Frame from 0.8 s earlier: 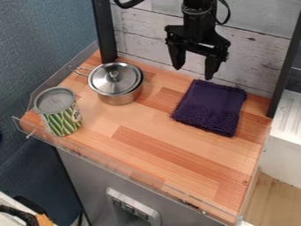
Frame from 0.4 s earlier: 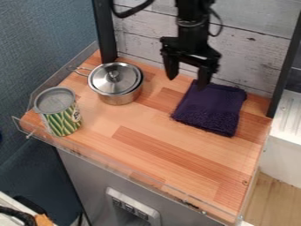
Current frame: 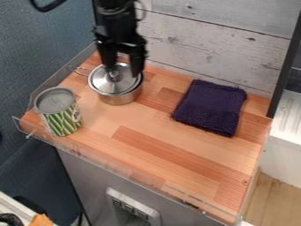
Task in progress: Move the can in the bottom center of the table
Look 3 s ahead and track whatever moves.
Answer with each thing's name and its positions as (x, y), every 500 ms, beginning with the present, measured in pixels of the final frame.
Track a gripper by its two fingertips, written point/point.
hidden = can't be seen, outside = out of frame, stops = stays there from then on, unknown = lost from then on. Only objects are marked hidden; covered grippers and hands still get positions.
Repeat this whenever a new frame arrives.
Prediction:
green striped can: (58, 112) (58, 112) (59, 112) (69, 116) (105, 129) (124, 128) (129, 128)
black robot gripper: (110, 70)/(135, 77) (47, 65)/(71, 73) (10, 76)/(33, 84) (17, 104)/(39, 115) (43, 119)/(68, 133) (88, 148)/(114, 168) (74, 145)/(100, 163)

